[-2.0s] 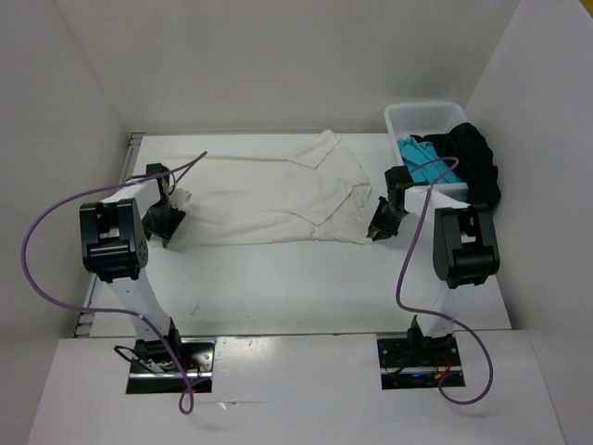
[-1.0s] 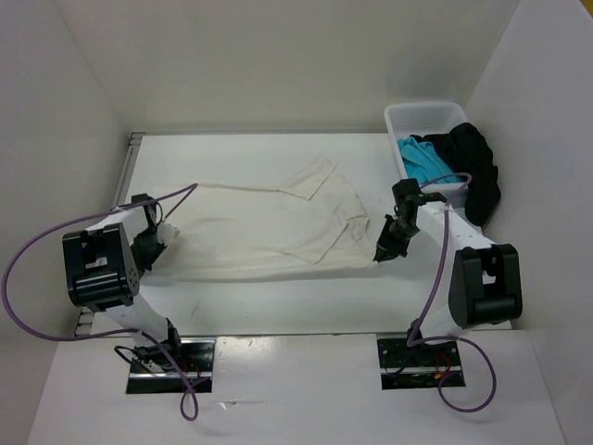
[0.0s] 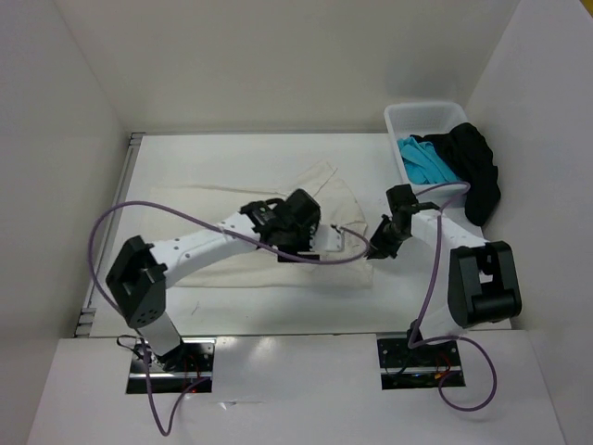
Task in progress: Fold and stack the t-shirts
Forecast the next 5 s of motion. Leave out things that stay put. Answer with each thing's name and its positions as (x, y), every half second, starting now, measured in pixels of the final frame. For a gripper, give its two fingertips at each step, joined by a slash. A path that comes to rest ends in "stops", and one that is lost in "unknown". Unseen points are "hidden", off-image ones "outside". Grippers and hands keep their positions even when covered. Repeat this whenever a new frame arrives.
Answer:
robot's left gripper: (295, 228)/(294, 255) (314, 264)/(312, 275) (310, 270)/(309, 277) (311, 269)/(311, 271) (309, 265)/(309, 265) (293, 237)/(293, 237) (280, 229)/(280, 229) (269, 220)/(279, 234) (195, 203)/(215, 216) (118, 261)/(145, 268) (121, 289)/(139, 293)
robot's right gripper: (366, 256)/(367, 256) (367, 256)/(369, 258) (367, 255)/(369, 257) (366, 257)/(369, 259) (366, 256)/(368, 258) (365, 255)/(367, 257) (365, 257)/(367, 259) (357, 254)/(374, 268) (345, 271)/(370, 288) (343, 272)/(368, 289) (354, 276)/(365, 284)

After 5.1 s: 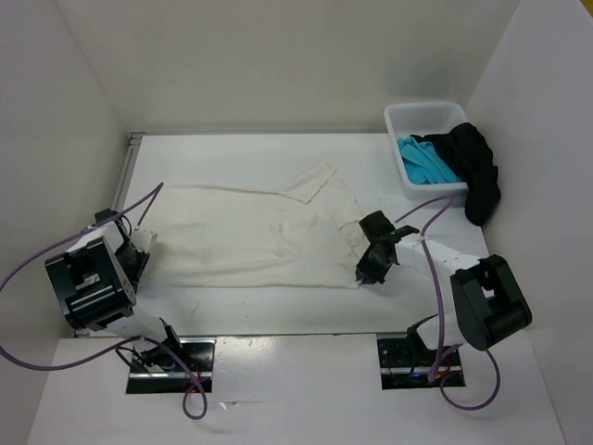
white t-shirt: (261, 234) (259, 249) (257, 261) (257, 265) (257, 265) (257, 265) (257, 265) (257, 265) (256, 265) (252, 270) (251, 271)
robot's left gripper: (129, 291)/(135, 293) (128, 300)/(128, 300) (117, 319)/(117, 319) (80, 277)/(105, 287) (145, 209)/(166, 213) (149, 204)/(171, 205) (153, 205)/(164, 206) (159, 209)/(159, 209) (147, 210)/(147, 210) (138, 234)/(138, 234) (154, 205)/(175, 210)
robot's right gripper: (359, 280)/(360, 281) (351, 295)/(351, 295) (348, 309)/(367, 322) (314, 256)/(346, 270) (321, 178)/(349, 185) (335, 190)/(356, 195) (337, 195)/(349, 198) (338, 197)/(338, 197) (350, 202)/(350, 202) (349, 246)/(349, 246) (332, 246)/(332, 246)

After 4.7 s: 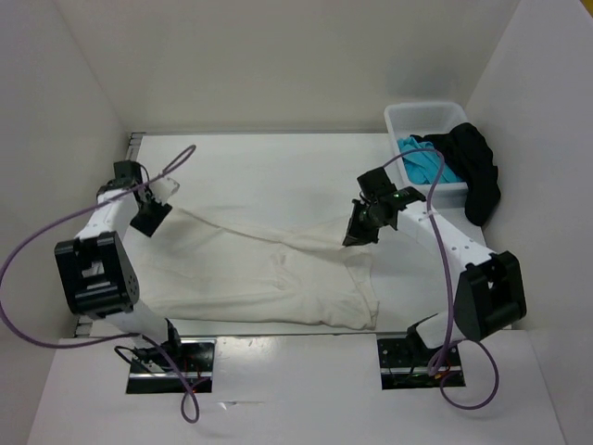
robot's left gripper: (136, 224)/(151, 234) (160, 209)/(181, 213) (155, 207)/(177, 206) (158, 206)/(167, 206) (164, 211)/(164, 211) (139, 213)/(139, 213) (142, 259)/(142, 259) (141, 265)/(141, 265) (136, 207)/(136, 207) (141, 251)/(141, 251) (137, 266)/(137, 266)
robot's right gripper: (344, 244)/(344, 244) (331, 247)/(331, 247) (329, 245)/(329, 245) (329, 245)/(329, 245) (328, 240)/(328, 240) (335, 239)/(335, 239) (343, 266)/(343, 266) (342, 272)/(342, 272) (330, 234)/(330, 234) (338, 259)/(338, 259) (338, 268)/(338, 268)

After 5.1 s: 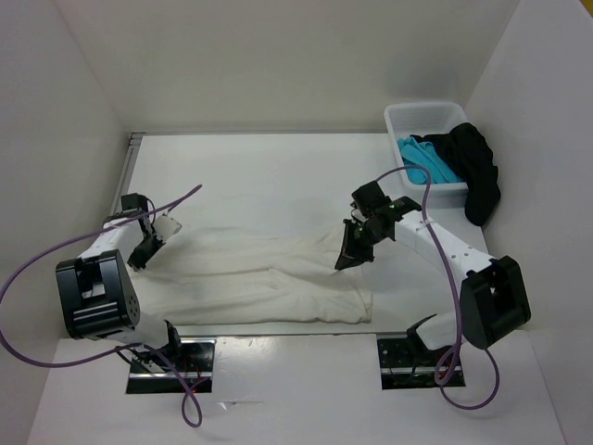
robot's left gripper: (133, 265)/(137, 268) (114, 225)/(138, 243) (263, 198)/(266, 228) (309, 236)/(305, 262) (314, 255)/(310, 271) (308, 258)/(305, 272) (308, 258)/(305, 268) (306, 264)/(306, 264) (305, 262)/(305, 262) (294, 276)/(294, 276) (292, 284)/(292, 284)
robot's right gripper: (336, 268)/(336, 268) (327, 258)/(327, 258) (328, 230)/(328, 230) (330, 226)/(330, 226) (329, 226)/(329, 226) (329, 226)/(329, 226) (329, 226)/(329, 226) (329, 226)/(329, 226) (332, 225)/(332, 225) (336, 254)/(336, 254) (338, 278)/(338, 278)

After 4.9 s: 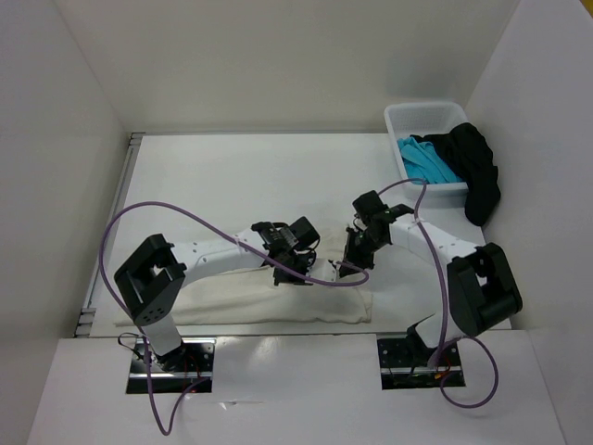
white t-shirt: (248, 280) (248, 280) (248, 280) (248, 280) (248, 280) (244, 277) (235, 257) (244, 232) stops
robot's left gripper: (292, 283)/(292, 283) (289, 290)/(289, 290) (278, 293)/(274, 301) (207, 219)/(215, 234) (106, 234)/(128, 246) (118, 241)/(128, 247) (105, 250)/(121, 258) (127, 243)/(145, 252) (145, 236)/(165, 245) (145, 223)/(168, 231) (147, 228)/(174, 241)
robot's right gripper: (338, 275)/(338, 275) (336, 292)/(336, 292) (340, 292)/(346, 294) (347, 292)/(367, 307) (350, 311)/(370, 328) (357, 313)/(357, 313) (342, 237)/(342, 237) (311, 154)/(336, 159) (306, 158)/(337, 156) (254, 250)/(288, 241) (227, 299)/(258, 297)

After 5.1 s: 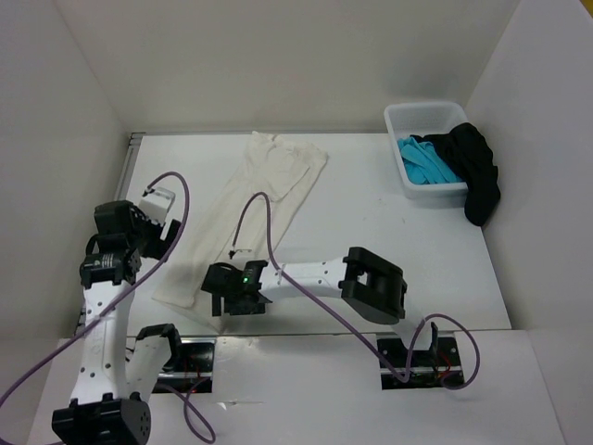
white t-shirt: (244, 232) (247, 231) (261, 228) (275, 226) stops
robot's left gripper: (138, 229)/(168, 241) (133, 233)/(165, 245) (154, 203)/(180, 224) (235, 243)/(234, 275) (244, 273)/(224, 297) (249, 305)/(225, 320) (245, 311)/(231, 319) (242, 304)/(220, 313) (238, 312)/(238, 312) (240, 305)/(240, 305) (245, 294)/(245, 294)
robot's right gripper: (221, 311)/(249, 310) (222, 321)/(223, 321) (286, 302)/(286, 302) (310, 313)/(321, 315) (300, 305)/(316, 309) (304, 311)/(321, 315) (303, 314)/(321, 318) (299, 313)/(317, 317) (290, 312)/(308, 316) (308, 318)/(308, 318) (306, 302)/(306, 302)

